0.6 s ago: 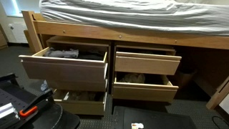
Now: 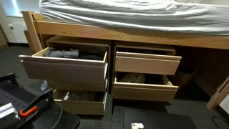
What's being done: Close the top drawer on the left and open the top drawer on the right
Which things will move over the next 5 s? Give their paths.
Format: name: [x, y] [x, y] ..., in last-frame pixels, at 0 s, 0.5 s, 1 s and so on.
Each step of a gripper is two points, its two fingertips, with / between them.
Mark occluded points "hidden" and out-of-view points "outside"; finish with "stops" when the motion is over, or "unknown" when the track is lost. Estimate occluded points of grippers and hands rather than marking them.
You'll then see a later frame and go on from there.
gripper: outside outside outside outside outside outside outside outside outside outside [24, 63]/[29, 57]

